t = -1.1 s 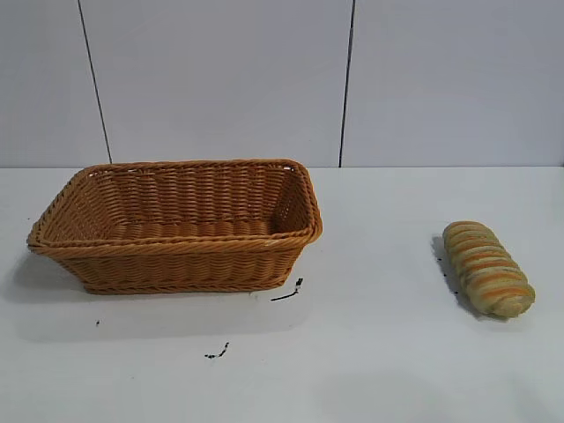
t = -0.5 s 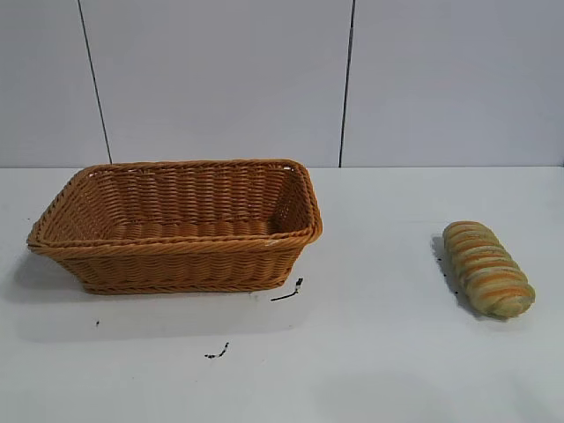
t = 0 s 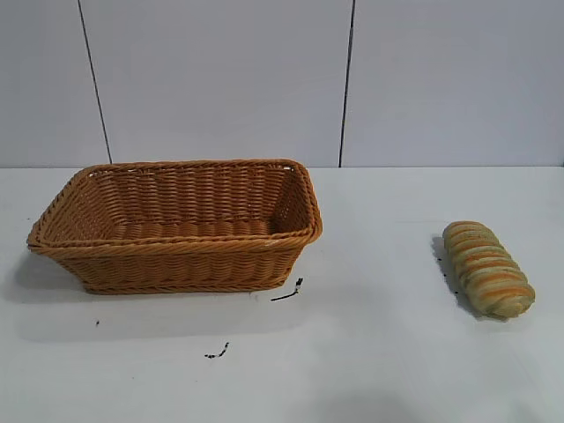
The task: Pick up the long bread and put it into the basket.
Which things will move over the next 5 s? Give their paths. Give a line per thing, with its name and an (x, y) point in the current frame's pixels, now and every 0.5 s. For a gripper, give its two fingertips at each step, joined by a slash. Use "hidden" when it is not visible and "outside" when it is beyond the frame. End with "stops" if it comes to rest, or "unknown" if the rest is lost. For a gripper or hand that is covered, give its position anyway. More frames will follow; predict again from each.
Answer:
long striped bread: (488, 269) (488, 269) (488, 269) (488, 269) (488, 269) (488, 269) (488, 260) (492, 168) (409, 108) (274, 96) (175, 134)
black robot gripper: outside outside (474, 214)/(552, 215) (447, 253)/(531, 253) (442, 261)/(525, 259) (439, 274)/(521, 270) (457, 270)/(510, 261) (471, 176)/(508, 165) (392, 120)/(423, 108) (265, 114)/(286, 100) (174, 156)/(183, 139)

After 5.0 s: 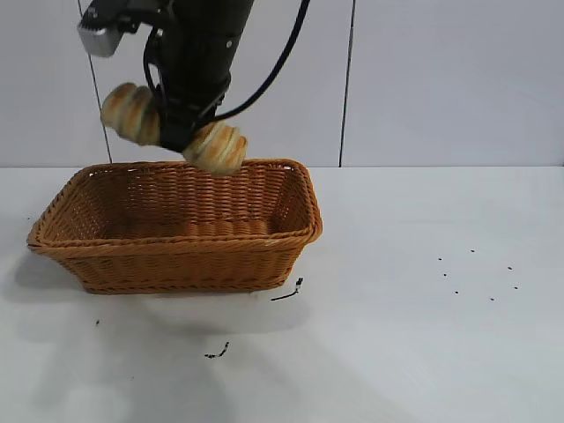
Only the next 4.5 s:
long striped bread: (174, 129) (187, 193) (182, 226) stops
black robot gripper: (173, 151)/(182, 134) (190, 213)/(195, 197) (185, 231)/(195, 203) (234, 163)/(271, 144) (283, 96)/(348, 85) (360, 72)/(434, 66) (426, 62)/(503, 59) (479, 24)/(562, 19) outside outside

